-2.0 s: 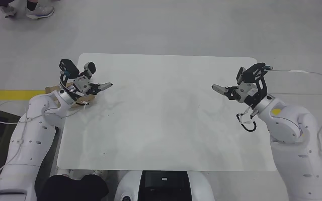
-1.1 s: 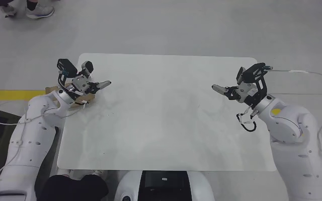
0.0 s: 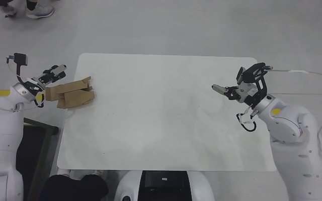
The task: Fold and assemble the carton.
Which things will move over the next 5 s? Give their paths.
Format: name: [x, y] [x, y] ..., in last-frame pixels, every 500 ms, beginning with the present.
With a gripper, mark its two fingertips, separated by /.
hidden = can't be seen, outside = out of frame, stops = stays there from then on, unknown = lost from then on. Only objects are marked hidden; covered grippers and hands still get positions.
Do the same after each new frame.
brown cardboard carton: [72, 93] [72, 93] [72, 93] [72, 93] [72, 93] [72, 93] [72, 93] [78, 81] [85, 66] [92, 51] [131, 57]
robot's left gripper: [62, 70]/[64, 66] [62, 69]/[64, 66] [59, 70]/[61, 64] [39, 78]/[36, 64] [30, 92]/[30, 74] [45, 102]/[50, 84] [53, 103]/[56, 85] [54, 88]/[54, 88] [52, 61]/[52, 61] [70, 40]/[70, 40] [112, 44]/[112, 44]

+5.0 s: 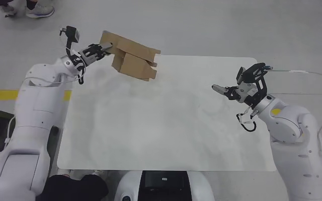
brown cardboard carton: [131, 57] [148, 80] [158, 94] [158, 94] [159, 97] [164, 107] [166, 112] [167, 119] [170, 130] [171, 132] [171, 134]
robot's left gripper: [112, 44]/[112, 44] [136, 65]/[136, 65] [141, 76]/[141, 76] [141, 76]/[141, 76] [143, 77]/[143, 77] [152, 86]/[152, 86] [156, 90]/[156, 90] [161, 96]/[161, 96] [167, 108]/[167, 108] stops
robot's right gripper: [211, 88]/[236, 71] [211, 88]/[236, 71] [211, 88]/[236, 71] [211, 88]/[236, 71] [210, 87]/[233, 69] [205, 99]/[205, 85] [203, 99]/[198, 91] [199, 104]/[193, 99] [191, 113]/[184, 117] [178, 124]/[175, 126] [174, 125]/[173, 125]

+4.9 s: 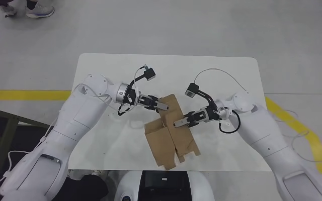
brown cardboard carton: [171, 134] [170, 134] [175, 107] [183, 94] [188, 85] [186, 79] [184, 78] [182, 79] [181, 80] [177, 80] [174, 89]
robot's left gripper: [169, 108]/[169, 108] [167, 107]/[168, 107] [155, 94]/[152, 88] [157, 95]/[153, 86] [157, 95]/[154, 86] [156, 91]/[152, 79] [157, 90]/[152, 77] [159, 90]/[157, 79] [162, 84]/[162, 82] [159, 82]/[159, 81] [152, 93]/[152, 93]
robot's right gripper: [174, 125]/[173, 125] [173, 126]/[173, 126] [182, 102]/[181, 102] [196, 84]/[196, 84] [196, 84]/[196, 84] [193, 76]/[192, 77] [190, 78]/[190, 78] [186, 81]/[186, 81] [186, 80]/[186, 81] [195, 75]/[191, 81] [200, 92]/[195, 94]

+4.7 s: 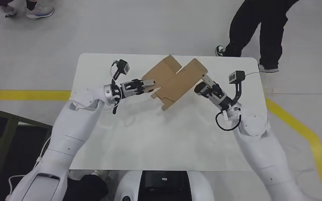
brown cardboard carton: [175, 80] [174, 95] [174, 110] [175, 109] [175, 113] [175, 113] [175, 112] [176, 111] [177, 109] [174, 110] [172, 111]
robot's left gripper: [155, 82]/[155, 82] [151, 98]/[151, 98] [156, 106]/[156, 106] [157, 105]/[157, 105] [159, 108]/[159, 108] [159, 109]/[159, 109] [159, 108]/[159, 108] [152, 107]/[154, 100] [152, 107]/[151, 101] [153, 107]/[151, 101] [154, 107]/[153, 100]
robot's right gripper: [205, 76]/[197, 84] [199, 101]/[197, 100] [199, 101]/[196, 101] [197, 103]/[196, 105] [192, 108]/[190, 110] [190, 109]/[189, 111] [187, 111]/[187, 111] [190, 107]/[190, 107] [188, 108]/[188, 108] [186, 109]/[186, 109] [184, 111]/[184, 111]

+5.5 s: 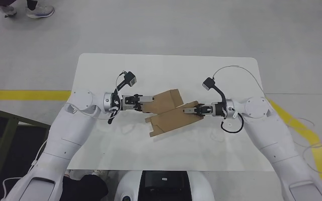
brown cardboard carton: [170, 112] [171, 111] [171, 111] [171, 110] [172, 110] [172, 111] [173, 111] [173, 111] [171, 111] [167, 113] [165, 117]
robot's left gripper: [152, 107]/[153, 98] [154, 107]/[157, 99] [156, 104]/[157, 102] [156, 103]/[156, 103] [158, 104]/[158, 104] [157, 104]/[157, 104] [157, 104]/[157, 103] [156, 104]/[157, 103] [156, 103]/[156, 103] [156, 105]/[156, 105] [160, 110]/[160, 110]
robot's right gripper: [183, 111]/[183, 111] [184, 110]/[184, 110] [184, 109]/[184, 109] [189, 104]/[191, 104] [200, 103]/[199, 103] [194, 110]/[193, 109] [190, 109]/[190, 109] [190, 108]/[190, 108] [190, 107]/[190, 107] [207, 96]/[202, 93] [190, 108]/[180, 106]

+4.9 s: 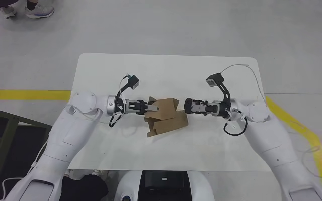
brown cardboard carton: [165, 116] [166, 119] [166, 118] [167, 118] [174, 118] [174, 117] [175, 116] [174, 114] [174, 113] [171, 114] [171, 115]
robot's left gripper: [159, 109]/[159, 109] [161, 112]/[161, 112] [160, 111]/[160, 111] [160, 112]/[160, 112] [160, 112]/[160, 112] [161, 112]/[161, 112] [162, 113]/[162, 113] [159, 113]/[160, 112] [155, 114]/[153, 112] [163, 117]/[158, 114] [165, 116]/[167, 115]
robot's right gripper: [193, 108]/[183, 105] [184, 107]/[176, 108] [183, 109]/[173, 112] [182, 108]/[172, 112] [179, 110]/[173, 112] [174, 112]/[171, 113] [172, 112]/[172, 112] [172, 110]/[171, 110] [171, 108]/[171, 108] [168, 110]/[168, 110] [166, 112]/[166, 112]

